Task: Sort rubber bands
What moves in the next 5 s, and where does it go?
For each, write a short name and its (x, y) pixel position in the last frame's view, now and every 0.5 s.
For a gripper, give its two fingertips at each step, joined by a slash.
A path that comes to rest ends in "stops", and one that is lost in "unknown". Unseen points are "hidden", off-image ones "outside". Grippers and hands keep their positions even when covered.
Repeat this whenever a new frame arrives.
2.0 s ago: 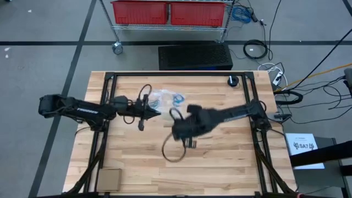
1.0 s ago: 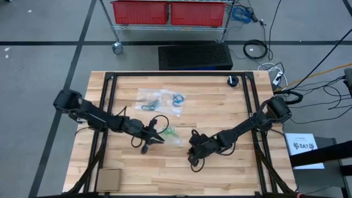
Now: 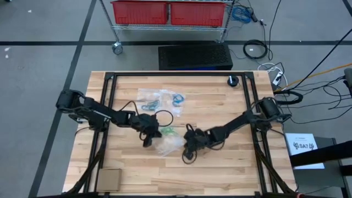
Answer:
clear bag of green rubber bands: (168, 142) (168, 135) (167, 137) (170, 141) (172, 145) (173, 146) (177, 141) (179, 133) (179, 132) stops
robot's left gripper: (161, 136)/(161, 137) (164, 150)/(164, 151) (161, 121)/(161, 121) (157, 128)/(157, 128) (160, 139)/(160, 139) (164, 131)/(164, 132) (166, 124)/(166, 124) (170, 118)/(170, 121) stops
robot's right gripper: (184, 144)/(184, 144) (190, 116)/(190, 116) (175, 141)/(175, 141) (177, 144)/(177, 144) (185, 134)/(185, 133) (180, 139)/(183, 136) (181, 129)/(181, 129) (181, 122)/(181, 122) (181, 122)/(181, 122) (179, 120)/(179, 119) (176, 118)/(177, 114)

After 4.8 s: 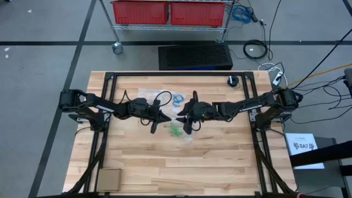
clear bag of green rubber bands: (179, 130) (178, 130) (178, 129) (176, 129) (175, 128) (175, 129) (176, 130) (176, 129) (173, 124) (171, 120) (171, 120)
robot's left gripper: (171, 120)/(171, 120) (171, 120)/(171, 120) (171, 119)/(171, 119) (171, 116)/(171, 116) (172, 117)/(171, 120) (172, 118)/(171, 121) (173, 117)/(173, 120) (174, 117)/(174, 117) (174, 114)/(174, 114) stops
robot's right gripper: (176, 119)/(177, 115) (175, 119)/(176, 115) (173, 119)/(174, 117) (177, 119)/(177, 118) (175, 118)/(175, 118) (176, 119)/(176, 119) (176, 119)/(176, 119) (176, 118)/(176, 118) (181, 120)/(181, 120) (192, 123)/(192, 123) (190, 122)/(190, 120)

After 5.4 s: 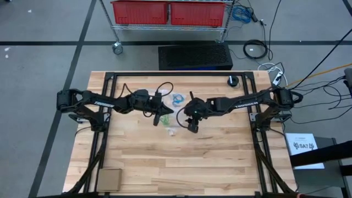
clear bag of green rubber bands: (171, 120) (171, 120) (171, 120) (171, 123) (177, 129) (198, 132) (202, 132) (215, 128) stops
robot's left gripper: (173, 112)/(173, 112) (173, 110)/(173, 110) (173, 108)/(173, 108) (172, 111)/(172, 113) (170, 102)/(171, 106) (169, 101)/(170, 105) (167, 96)/(168, 99) (166, 92)/(167, 95) (165, 94)/(166, 97) (161, 101)/(161, 102) (161, 103)/(161, 103)
robot's right gripper: (185, 120)/(186, 115) (186, 119)/(186, 118) (192, 120)/(192, 120) (190, 123)/(192, 119) (178, 132)/(178, 132) (208, 129)/(208, 129) (201, 128)/(201, 128) (215, 130)/(215, 130) (211, 124)/(211, 124) (185, 100)/(185, 100) (189, 115)/(189, 115)

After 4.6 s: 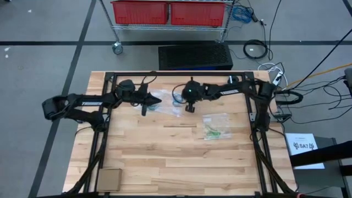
clear bag of blue rubber bands: (170, 103) (170, 112) (164, 131) (168, 128) (172, 124) (172, 127) (172, 127) (172, 122) (174, 110) (173, 98) (167, 92)
robot's left gripper: (161, 101)/(161, 101) (161, 103)/(161, 103) (162, 109)/(162, 109) (160, 111)/(160, 111) (159, 108)/(159, 108) (154, 108)/(154, 108) (151, 111)/(151, 112) (151, 110)/(151, 110) (150, 101)/(150, 102) (149, 102)/(149, 103) (147, 98)/(147, 103)
robot's right gripper: (185, 99)/(185, 99) (187, 122)/(187, 122) (169, 119)/(169, 119) (165, 121)/(165, 121) (183, 119)/(183, 119) (173, 116)/(174, 115) (166, 119)/(167, 114) (168, 117)/(168, 117) (172, 99)/(172, 99) (176, 90)/(176, 90) (173, 83)/(173, 83)

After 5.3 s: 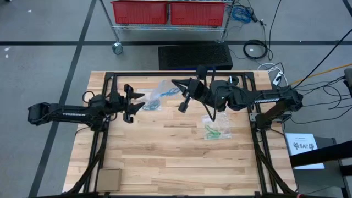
clear bag of blue rubber bands: (164, 91) (166, 90) (168, 88) (167, 85) (166, 83) (165, 84) (164, 86) (164, 87) (165, 92) (166, 96) (166, 107)
robot's left gripper: (146, 95)/(146, 103) (154, 92)/(155, 101) (160, 98)/(160, 105) (157, 92)/(158, 100) (157, 90)/(159, 98) (156, 89)/(158, 96) (155, 87)/(157, 94) (155, 86)/(156, 93) (154, 84)/(156, 91) (156, 97)/(156, 97) (163, 109)/(163, 109)
robot's right gripper: (172, 80)/(172, 80) (172, 79)/(172, 79) (173, 75)/(173, 75) (173, 75)/(173, 75) (173, 75)/(173, 75) (174, 79)/(174, 79) (176, 82)/(176, 82) (176, 84)/(176, 84) (176, 88)/(176, 88) (176, 91)/(176, 91) (180, 105)/(182, 101)

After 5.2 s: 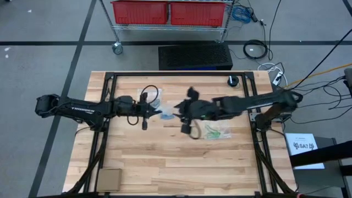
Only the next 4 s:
clear bag of blue rubber bands: (167, 112) (165, 115) (163, 115) (160, 116) (157, 117) (156, 117) (163, 122) (171, 127) (178, 130)
robot's left gripper: (162, 111)/(162, 111) (161, 114)/(161, 114) (161, 114)/(161, 114) (160, 113)/(160, 113) (157, 112)/(157, 112) (156, 113)/(156, 113) (157, 119)/(157, 119) (167, 129)/(167, 129) (170, 122)/(170, 123)
robot's right gripper: (173, 113)/(174, 107) (158, 115)/(158, 110) (156, 112)/(156, 111) (160, 111)/(161, 111) (171, 110)/(171, 110) (178, 109)/(178, 109) (185, 107)/(185, 105) (198, 102)/(199, 99) (197, 101)/(198, 98)

